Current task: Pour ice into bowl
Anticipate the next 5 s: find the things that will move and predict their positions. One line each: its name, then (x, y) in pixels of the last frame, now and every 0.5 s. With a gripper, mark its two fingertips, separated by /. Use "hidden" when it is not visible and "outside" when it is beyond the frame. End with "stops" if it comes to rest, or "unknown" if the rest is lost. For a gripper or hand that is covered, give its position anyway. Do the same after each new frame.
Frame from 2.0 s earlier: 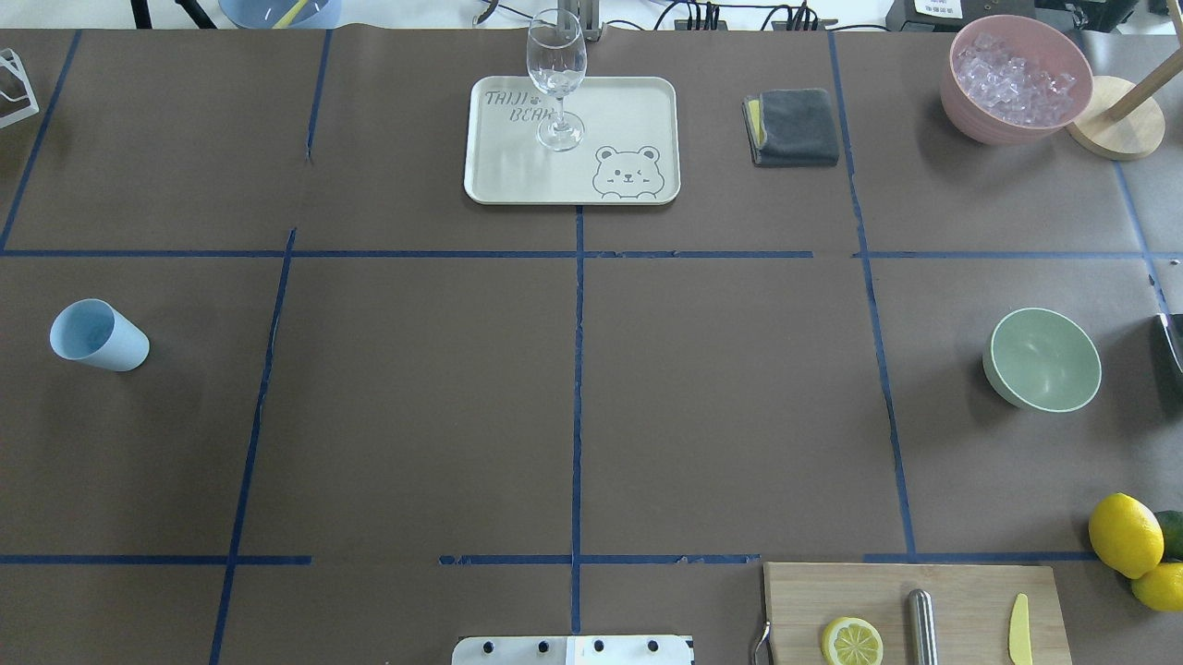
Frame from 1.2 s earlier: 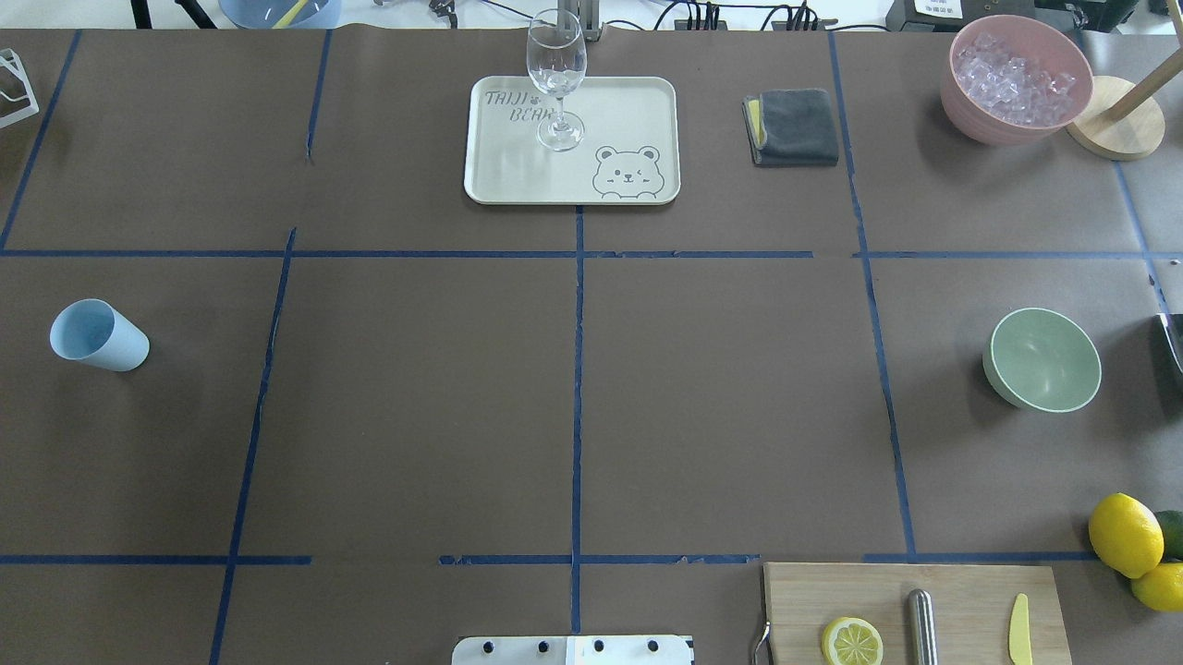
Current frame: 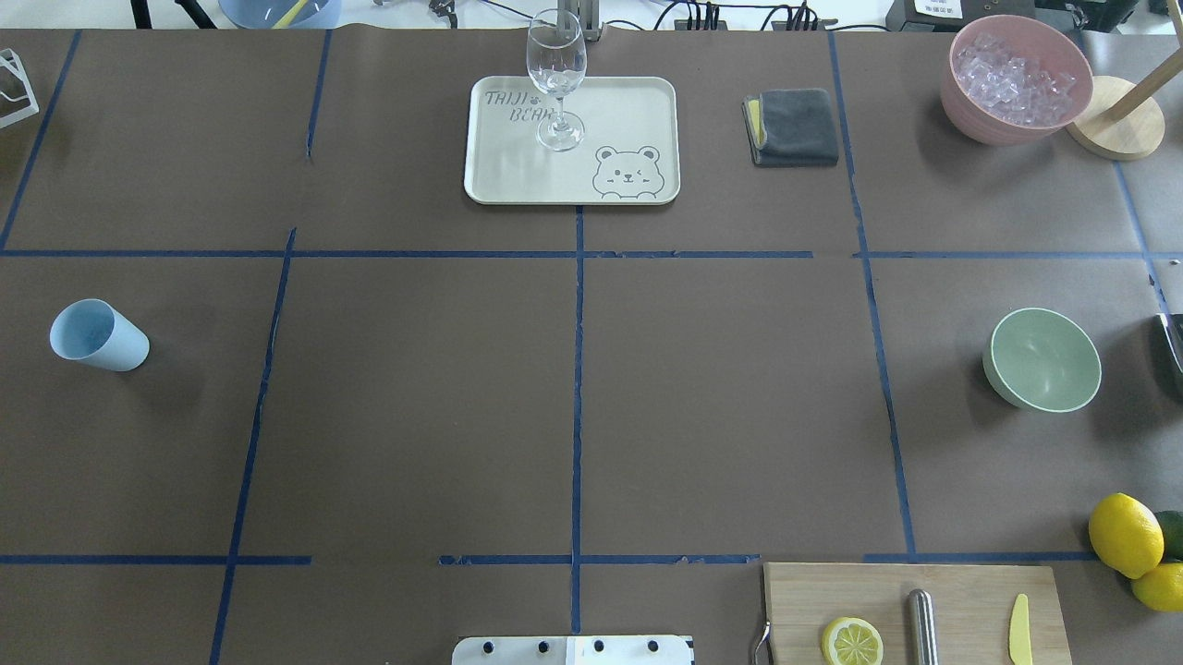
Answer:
green bowl: (1042, 360) (1042, 360) (1042, 360) (1037, 358) (1031, 356) (1020, 351) (930, 302) (798, 292) (677, 305) (587, 318) (532, 321)
robot's left gripper: outside outside outside outside outside outside outside/(69, 326) (31, 385)/(108, 378) (37, 382)/(111, 375) (80, 373)/(150, 366) (73, 368)/(144, 362)
robot's right gripper: outside (1104, 250)/(1165, 257) (1064, 309)/(1119, 318) (1058, 354)/(1113, 361) (1063, 362)/(1082, 364) (1055, 357)/(1057, 358) (979, 308)/(982, 309) (835, 311)/(837, 312) (714, 323)/(717, 324) (640, 337)/(643, 337) (573, 333)/(576, 334)

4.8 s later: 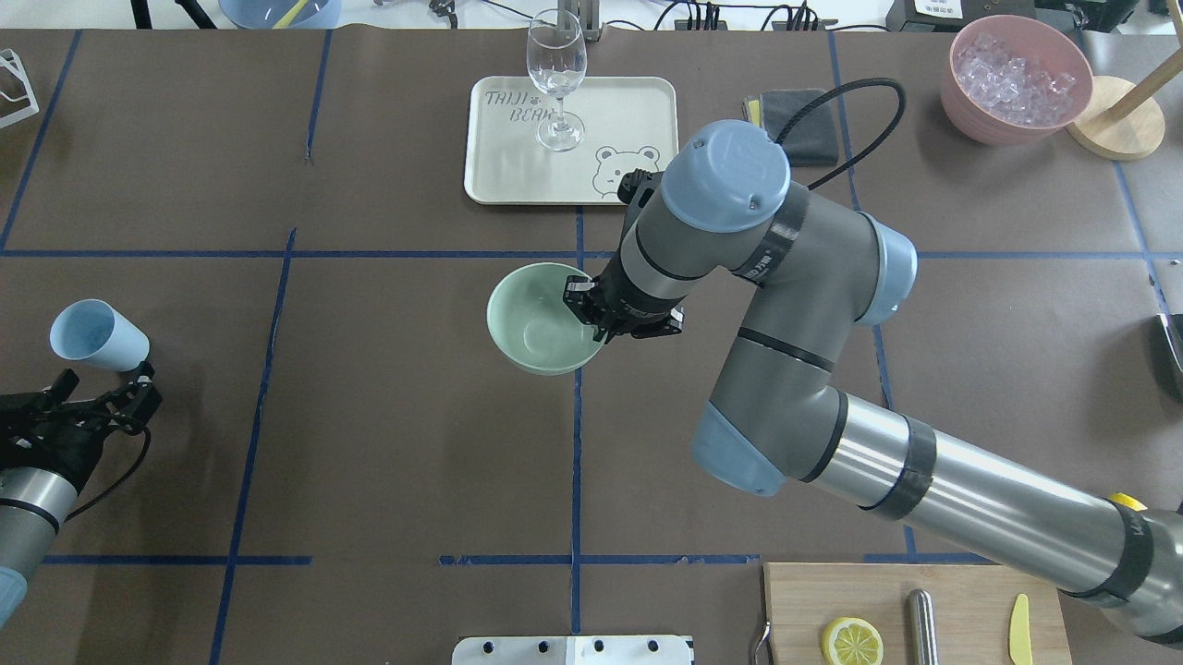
light blue cup: (100, 336) (97, 330) (93, 323) (92, 302) (85, 253) (92, 243) (143, 237) (211, 252) (248, 280) (266, 294) (277, 301)
green bowl: (547, 318) (511, 325) (474, 332) (444, 341) (411, 356) stops
small pile of ice cubes: hidden hidden hidden hidden hidden hidden (166, 246) (212, 261) (245, 284) (264, 296) (287, 304)
robot's left gripper: (78, 371)/(149, 364) (63, 355)/(135, 347) (81, 327)/(150, 317) (88, 296)/(141, 291) (81, 246)/(138, 247) (89, 239)/(146, 241) (134, 229)/(192, 239) (212, 237)/(269, 250) (217, 264)/(280, 281) (240, 266)/(295, 289) (251, 264)/(292, 292)
robot's right gripper: (599, 334)/(602, 335) (548, 337)/(550, 338) (525, 346)/(528, 347) (500, 354)/(503, 354) (467, 366)/(470, 367) (431, 355)/(467, 362) (449, 323)/(520, 341) (561, 313)/(630, 331) (586, 319)/(654, 336) stops

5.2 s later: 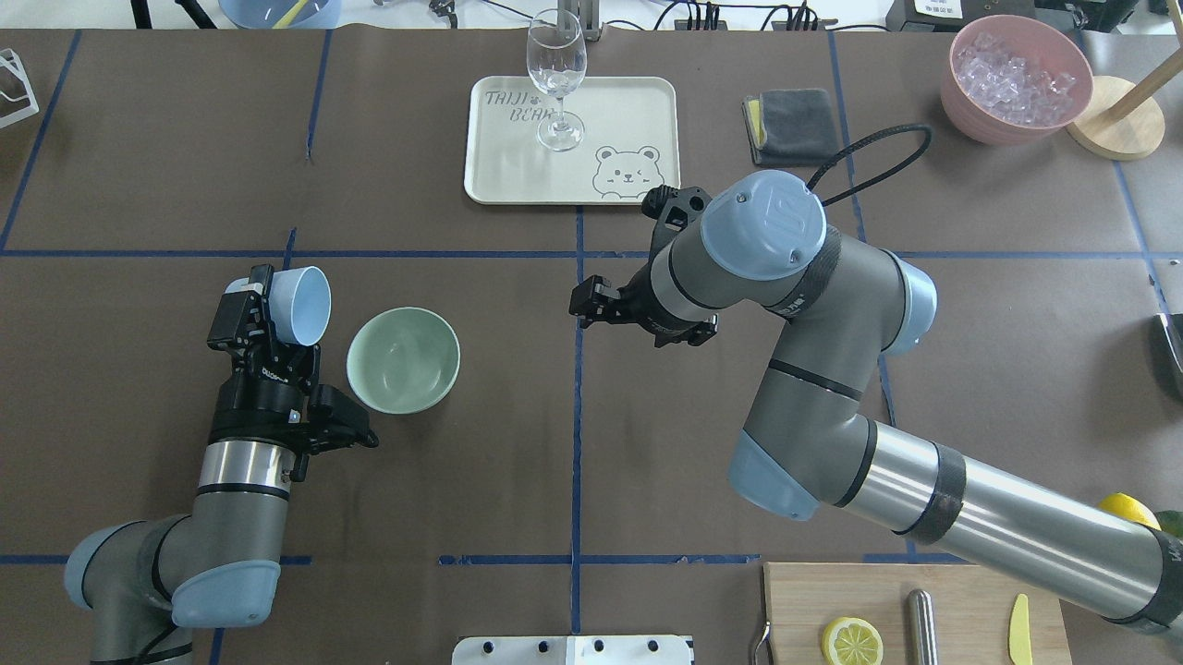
light blue cup: (281, 305) (276, 304) (268, 301) (266, 301) (270, 302) (285, 304) (315, 313) (253, 316) (181, 319) (109, 321) (75, 311)
small pile of ice cubes: (298, 308) (311, 311) (338, 325) (416, 369) stops
single ice cube: hidden hidden hidden (617, 507) (630, 526) (630, 526) (630, 526) (630, 526) (630, 526) (630, 526) hidden
robot's left gripper: (266, 268)/(299, 296) (276, 266)/(291, 293) (273, 260)/(278, 286) (275, 262)/(278, 288) (274, 260)/(279, 286) (287, 261)/(298, 291) (318, 270)/(334, 307) (270, 289)/(311, 331) (195, 308)/(253, 341) (101, 305)/(165, 324) (54, 286)/(116, 291)
robot's right gripper: (586, 321)/(654, 338) (584, 320)/(652, 338) (580, 318)/(649, 336) (579, 318)/(647, 336) (577, 318)/(646, 336) (575, 318)/(644, 336) (573, 319)/(642, 336) (569, 318)/(639, 336) (557, 324)/(627, 342) (506, 336)/(576, 355) (441, 335)/(511, 354)

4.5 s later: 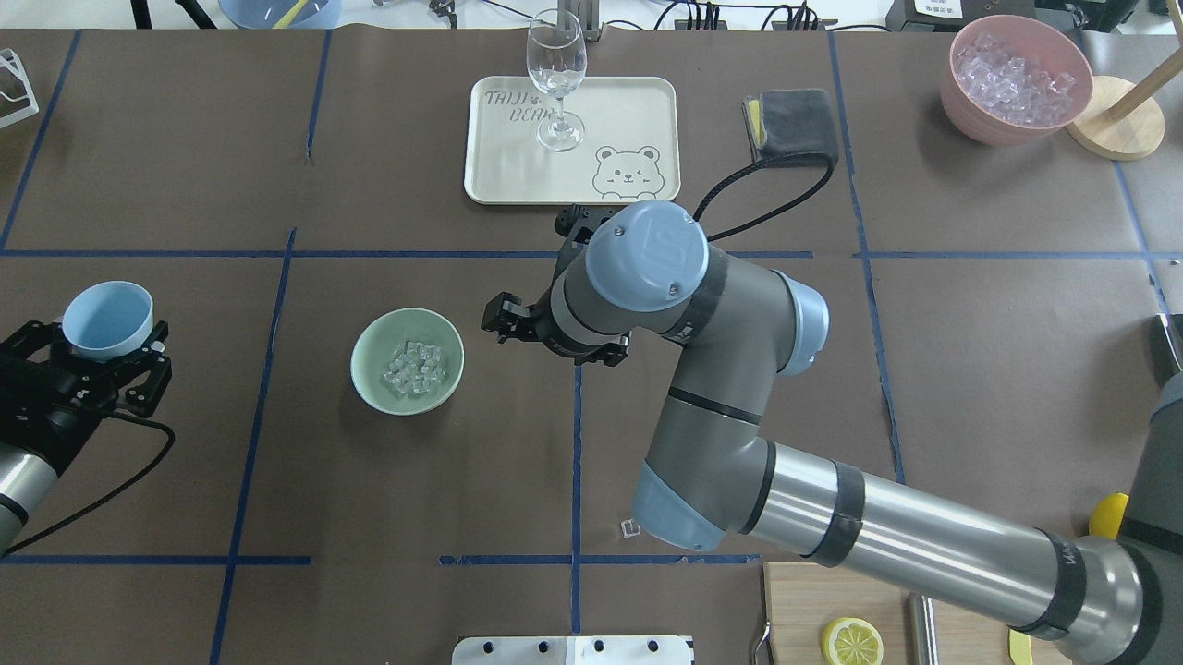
light blue cup: (109, 321) (75, 311) (42, 301) (51, 303) (61, 305) (70, 307) (68, 310) (66, 312) (63, 319) (72, 327) (76, 332)
green bowl: (407, 360) (407, 360) (407, 360) (402, 329) (397, 298) (399, 268) (512, 272) (622, 275) (647, 277) (702, 279) (755, 290)
small pile of ice cubes: (414, 368) (414, 368) (414, 368) (411, 342) (408, 315) (412, 290) (519, 295) (624, 299) (648, 301) (701, 303) (751, 313)
robot's left gripper: (101, 305)/(165, 324) (54, 286)/(116, 291) (37, 296)/(98, 298) (45, 303)/(100, 301) (64, 305)/(117, 299) (66, 300)/(117, 292) (58, 301)/(110, 293) (62, 306)/(114, 298) (55, 312)/(112, 304) (46, 317)/(118, 308) (46, 315)/(119, 308)
robot's right gripper: (506, 336)/(576, 355) (441, 335)/(511, 354) (426, 356)/(490, 371) (440, 364)/(454, 367) (427, 332)/(430, 333) (459, 289)/(462, 290) (591, 285)/(595, 286) (675, 291)/(678, 292) (711, 290)/(715, 291) (770, 291)/(773, 292) (819, 297)/(822, 297)

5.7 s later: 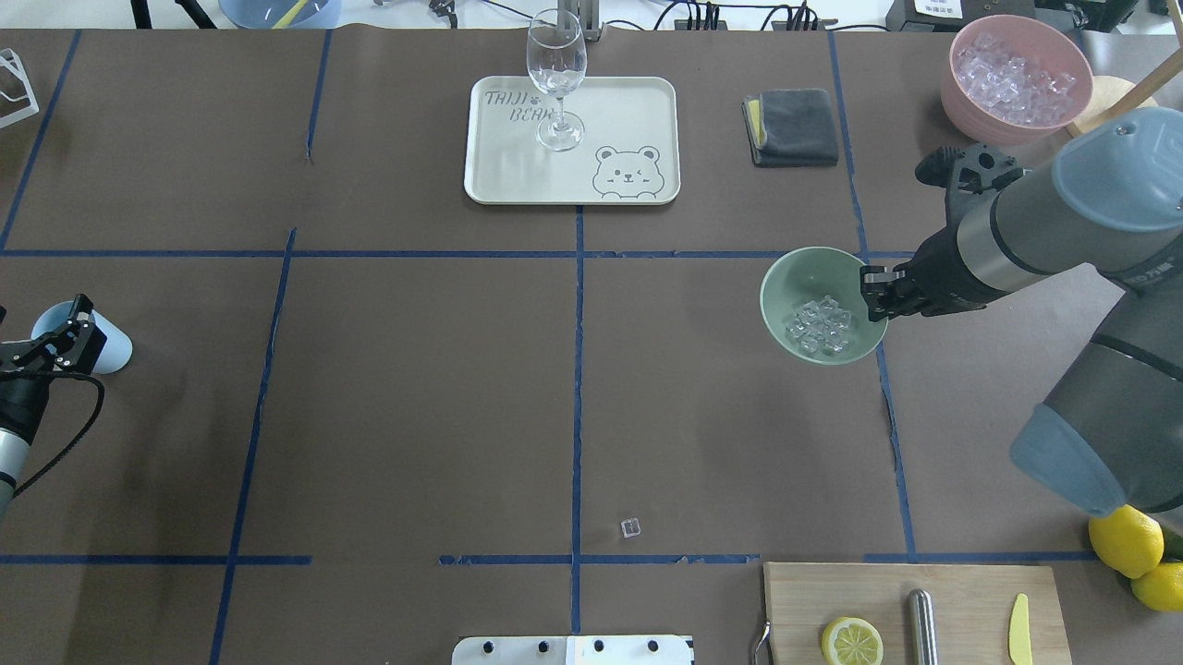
green bowl: (824, 305) (895, 315) (966, 325) (1008, 338) (1037, 353) (1055, 362) stops
small pile of ice cubes: (819, 325) (885, 333) (951, 341) (991, 352) (1018, 365) (1035, 373) stops
robot's left gripper: (6, 303)/(87, 298) outside/(82, 265) outside/(78, 206) (4, 169)/(94, 191) outside/(76, 152) outside/(24, 140) outside outside outside stops
robot's right gripper: (872, 312)/(875, 313) (932, 311)/(936, 311) (1004, 323)/(1007, 323) (1089, 356)/(1093, 356) (1096, 350)/(1139, 349) (1163, 314)/outside outside outside outside outside outside

